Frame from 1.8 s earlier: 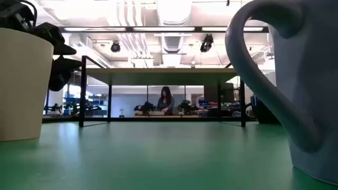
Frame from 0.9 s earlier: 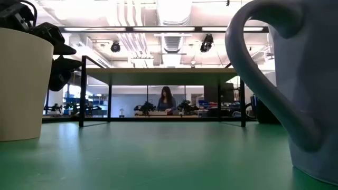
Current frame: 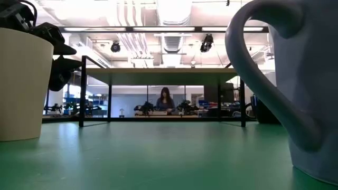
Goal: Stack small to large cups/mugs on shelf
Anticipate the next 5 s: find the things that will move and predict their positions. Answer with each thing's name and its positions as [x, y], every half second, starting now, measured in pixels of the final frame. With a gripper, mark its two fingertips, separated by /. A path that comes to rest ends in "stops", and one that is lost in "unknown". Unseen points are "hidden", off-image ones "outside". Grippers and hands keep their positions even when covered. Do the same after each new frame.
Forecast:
robot's right gripper: [272, 52]/[272, 52] [272, 52]/[272, 52] [272, 49]/[272, 49] outside outside [277, 2]/[277, 2] outside [272, 13]/[270, 22] [329, 21]/[324, 34] outside outside

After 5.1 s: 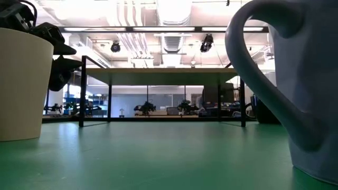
purple faceted tumbler: hidden hidden hidden hidden hidden hidden hidden [232, 23] [209, 21] [210, 27] [210, 32]
robot's left gripper: [79, 67]/[74, 58] [79, 67]/[74, 58] [79, 67]/[74, 58] [79, 67]/[74, 58] [79, 67]/[74, 58] [79, 67]/[74, 58] [79, 67]/[74, 58] [79, 67]/[74, 58] [79, 67]/[74, 58] [80, 65]/[73, 61] [84, 15]/[76, 4]
robot's right gripper: outside outside outside outside outside outside [308, 29]/[308, 29] [237, 12]/[237, 12] [220, 14]/[220, 14] [219, 22]/[219, 22] [220, 27]/[220, 27]

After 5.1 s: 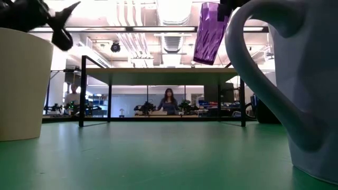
purple faceted tumbler: [210, 33] [210, 36] [207, 33] [209, 31] [211, 35] [212, 40] stops
robot's left gripper: [80, 1]/outside outside [152, 11]/[154, 6] [180, 34]/[183, 30] [192, 40]/[195, 35] [195, 48]/[198, 44] [195, 49]/[198, 45] [193, 55]/[196, 50] [181, 9]/outside [118, 12]/outside [35, 7]/outside
robot's right gripper: [220, 27]/[220, 27] [219, 31]/[219, 31] [217, 30]/[217, 30] [219, 25]/[220, 25] [220, 30]/[221, 30] [219, 37]/[220, 38] [212, 33]/[217, 36] [216, 23]/[222, 26] outside/[252, 5] [297, 10]/[299, 19] [284, 18]/[287, 26]

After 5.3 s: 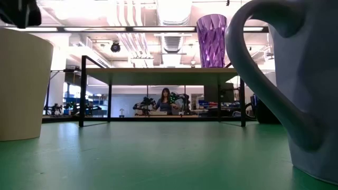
beige plastic cup: [20, 84] [20, 84] [20, 84] [88, 69] [155, 57] [199, 63] [207, 74] [204, 88] [200, 93] stops
robot's left gripper: [22, 25]/[16, 11] [26, 52]/[27, 45] [21, 58]/[21, 52] [42, 69]/[42, 69] [152, 56]/[152, 56] [190, 60]/[190, 60] [196, 62]/[198, 60] [193, 66]/[197, 61] [161, 55]/[165, 51] [126, 29]/[128, 24] [93, 38]/[93, 33]
robot's right gripper: [279, 17]/[282, 26] [277, 15]/[280, 24] [278, 16]/[279, 24] [278, 15]/[279, 23] [279, 12]/[281, 20] [273, 13]/[275, 20] [271, 15]/[273, 22] [272, 17]/[274, 24] [256, 17]/[258, 24] [232, 47]/[239, 53] [197, 60]/[207, 65]

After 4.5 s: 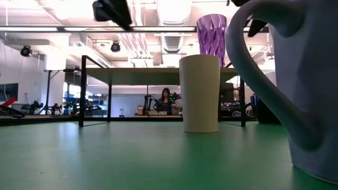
beige plastic cup: [200, 93] [200, 93] [200, 93] [201, 93] [197, 79] [186, 45] [175, 11] [173, 22] [172, 34] [171, 42] [173, 44]
robot's left gripper: [126, 29]/[128, 24] [93, 38]/[93, 33] [87, 45]/[87, 40] [88, 48]/[87, 43] [88, 48]/[87, 43] [86, 51]/[85, 47] [106, 35]/[106, 30] [135, 32]/[137, 29] [153, 41]/[155, 38] [156, 50]/[158, 47] [158, 54]/[160, 51]
robot's right gripper: [232, 47]/[239, 53] [197, 60]/[207, 65] [208, 53]/[218, 57] [205, 67]/[215, 71] [203, 83]/[212, 85] [194, 57]/[194, 57] [191, 4]/[191, 4] [183, 17]/[183, 17] [183, 29]/[183, 29] [181, 33]/[182, 33] [180, 33]/[184, 34]

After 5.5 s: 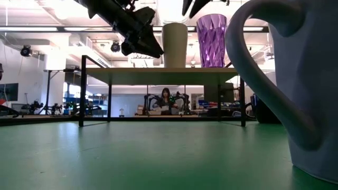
grey ceramic mug: [303, 87] [303, 87] [303, 87] [303, 87] [303, 87] [303, 87] [301, 86] [297, 85] [204, 90] [127, 90] [116, 75]
robot's left gripper: [159, 52]/[162, 49] [164, 60]/[167, 57] [142, 28]/[143, 22] [125, 31]/[125, 24] [110, 30]/[107, 21] [98, 13]/[93, 0] [88, 6]/outside [79, 19]/[72, 5] [60, 31]/[50, 17] [62, 50]/[55, 40] [67, 53]/[61, 44]
robot's right gripper: [184, 20]/[189, 22] [193, 9]/[197, 11] outside outside outside outside outside [333, 118]/outside [195, 108]/[198, 109] [146, 100]/[149, 101] [140, 91]/[144, 92]

